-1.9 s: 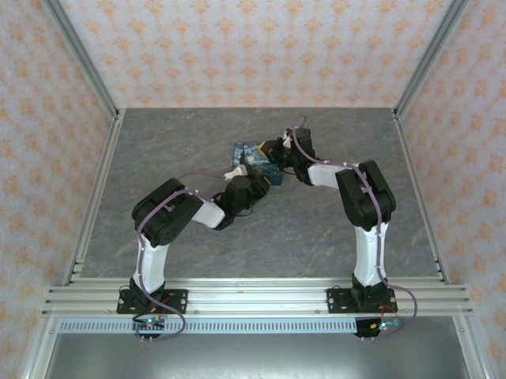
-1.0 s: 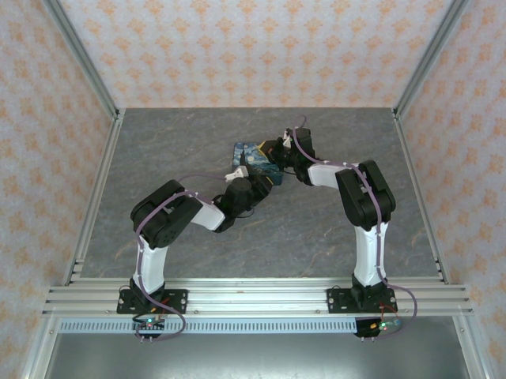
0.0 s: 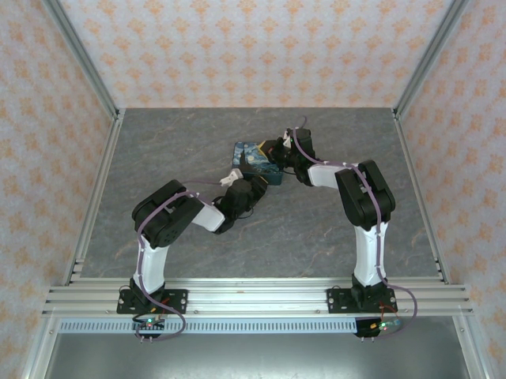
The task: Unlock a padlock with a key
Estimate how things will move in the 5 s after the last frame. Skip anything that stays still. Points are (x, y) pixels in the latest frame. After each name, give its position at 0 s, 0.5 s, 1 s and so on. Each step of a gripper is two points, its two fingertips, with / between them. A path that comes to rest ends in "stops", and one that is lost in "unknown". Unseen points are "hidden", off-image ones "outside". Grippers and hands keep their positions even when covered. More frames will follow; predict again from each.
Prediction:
robot's left gripper: (264, 187)/(269, 182) (265, 186)/(269, 183) (266, 185)/(269, 183) (267, 183)/(273, 178) (266, 183)/(273, 177) (268, 180)/(273, 175) (263, 179)/(269, 173) (261, 179)/(266, 174) (262, 178)/(267, 175) (266, 176)/(267, 175) (267, 180)/(268, 179)

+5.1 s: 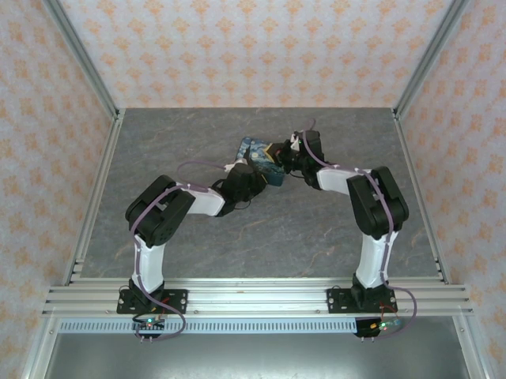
Starry Night patterned box: (262, 161) (260, 169) (265, 170) (267, 167) stops
small silver key: hidden hidden (280, 199) (282, 201) (281, 194) (279, 190) (277, 188) stops
robot's left gripper: (266, 182)/(268, 182) (266, 192)/(267, 191) (269, 188)/(270, 187) (273, 180)/(274, 178) (273, 181)/(274, 180) (275, 182)/(276, 181) stops
robot's right gripper: (263, 152)/(263, 152) (276, 172)/(276, 172) (282, 205)/(282, 205) (283, 205)/(283, 205) (282, 198)/(282, 198) (278, 196)/(278, 196) (277, 192)/(277, 192) stops

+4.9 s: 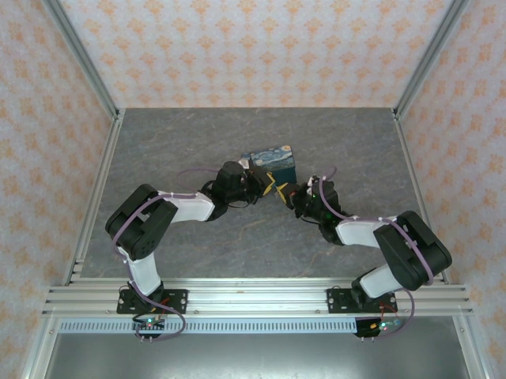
Starry Night patterned box: (270, 167) (264, 165) (262, 162) (261, 161) (261, 161) (261, 162) (260, 163) (260, 166) (261, 169) (262, 173) (263, 175)
robot's right gripper: (276, 191)/(276, 191) (273, 187)/(273, 187) (271, 185)/(271, 185) (271, 181)/(271, 181) (272, 182)/(272, 182) (271, 183)/(271, 183) (270, 183)/(270, 183) (268, 184)/(268, 184) (271, 189)/(271, 189) stops

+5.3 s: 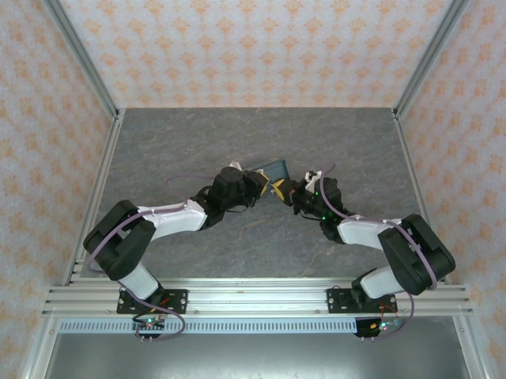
Starry Night patterned box: (263, 176) (257, 174) (251, 171) (251, 173) (255, 173) (258, 174) stops
small blue padlock: (268, 187) (265, 188) (263, 189) (263, 196) (265, 194) hidden hidden hidden (268, 198) hidden hidden
small silver key: (272, 188) (269, 190) (266, 192) (268, 203) (268, 201) hidden hidden hidden (271, 205) hidden hidden
robot's left gripper: (272, 183)/(273, 182) (272, 185)/(273, 183) (266, 189)/(267, 188) (267, 197)/(268, 196) (268, 196)/(270, 195) (271, 198)/(272, 197) stops
robot's right gripper: (272, 188)/(272, 188) (270, 188)/(270, 188) (265, 193)/(265, 193) (273, 182)/(278, 192) (272, 201)/(283, 202) (266, 215)/(275, 212) (264, 209)/(271, 206) (265, 205)/(265, 205) (273, 202)/(281, 201) (264, 209)/(272, 206) (263, 210)/(269, 207)

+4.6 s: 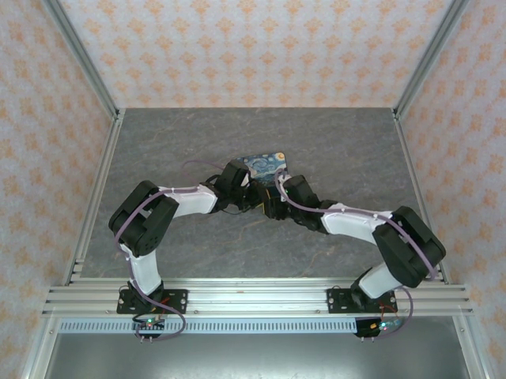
small blue padlock: hidden hidden hidden hidden (268, 205) (265, 203) (263, 198) (263, 195) hidden hidden (259, 199)
robot's left gripper: (271, 200)/(272, 199) (271, 200)/(272, 199) (269, 198)/(270, 198) (268, 198)/(269, 197) (266, 205)/(275, 201) (256, 205)/(272, 198) (242, 193)/(263, 185) (227, 181)/(247, 171) (224, 180)/(244, 169) (226, 181)/(245, 169) (228, 180)/(247, 169)
robot's right gripper: (263, 209)/(270, 206) (263, 209)/(268, 207) (265, 205)/(265, 205) (263, 204)/(266, 205) (275, 194)/(284, 198) (269, 196)/(278, 200) (265, 181)/(274, 184) (259, 207)/(273, 205) (254, 205)/(268, 201) (249, 203)/(262, 198) (258, 202)/(262, 200)

